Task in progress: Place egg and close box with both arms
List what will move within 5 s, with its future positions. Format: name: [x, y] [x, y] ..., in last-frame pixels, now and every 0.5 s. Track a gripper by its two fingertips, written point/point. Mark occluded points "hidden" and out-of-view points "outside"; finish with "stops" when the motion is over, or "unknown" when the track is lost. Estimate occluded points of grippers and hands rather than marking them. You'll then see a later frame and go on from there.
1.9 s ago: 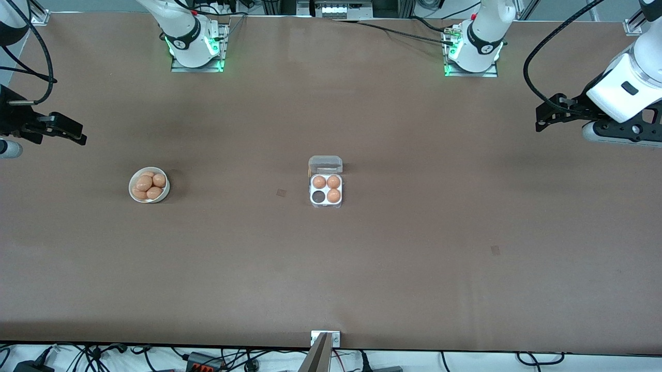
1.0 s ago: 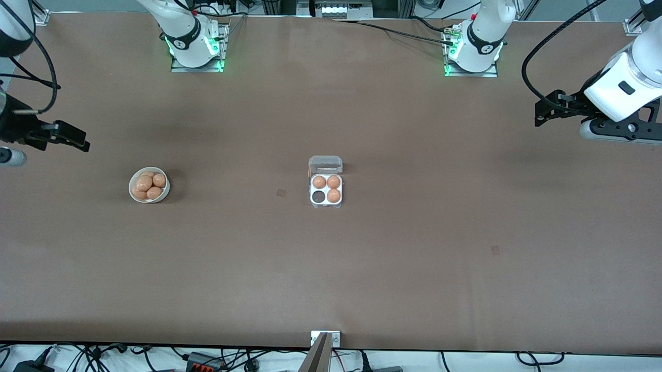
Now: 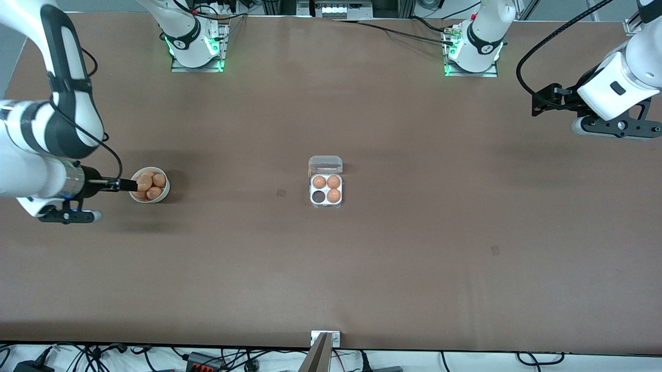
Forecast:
brown egg: [145, 183] [145, 183] [145, 183] [145, 183] [145, 183] [138, 181] [171, 192] [236, 202] [284, 200] [306, 198] [318, 196]
robot's left gripper: [534, 112]/[577, 116] [534, 115]/[576, 119] [531, 117]/[572, 121] [529, 122]/[570, 126] [530, 123]/[570, 127] [531, 127]/[572, 131] stops
robot's right gripper: [103, 186]/[134, 187] [118, 181]/[146, 183] [125, 183]/[152, 185] [129, 182]/[152, 184] [137, 182]/[150, 183] [132, 182]/[145, 183] [154, 193]/[169, 192] [230, 208]/[244, 203] [277, 204]/[291, 200] [305, 201]/[318, 198] [308, 200]/[321, 197]

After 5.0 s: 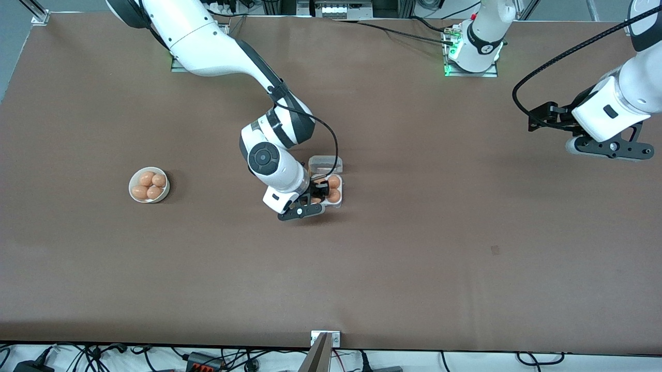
robot's left gripper: [531, 128]/[572, 132] [531, 128]/[572, 132] [531, 128]/[572, 132] [531, 128]/[572, 133] [533, 130]/[564, 133] [543, 129]/[545, 129] [496, 113]/[496, 113] [402, 129]/[402, 129] [346, 137]/[346, 137] [334, 142]/[334, 142] [328, 149]/[328, 149]
robot's right gripper: [308, 200]/[321, 197] [309, 200]/[322, 197] [307, 200]/[325, 197] [296, 202]/[324, 198] [214, 202]/[248, 202] [139, 203]/[174, 206] [77, 200]/[111, 207] [38, 175]/[76, 180] [42, 151]/[81, 155] stops

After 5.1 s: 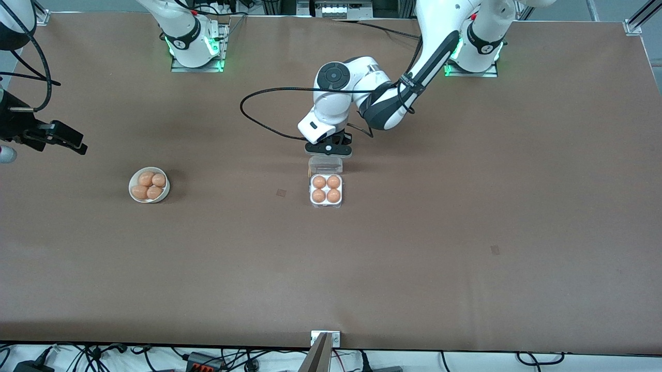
clear plastic egg box lid: [326, 164] [326, 179] [326, 188] stops
robot's left gripper: [328, 150]/[328, 150] [327, 163]/[327, 163] [325, 173]/[326, 173] [347, 151]/[347, 151] [376, 105]/[377, 105] [443, 120]/[443, 120] [504, 115]/[505, 116] [526, 102]/[542, 104] [547, 110]/[588, 113] [553, 123]/[595, 124] [557, 121]/[601, 123]

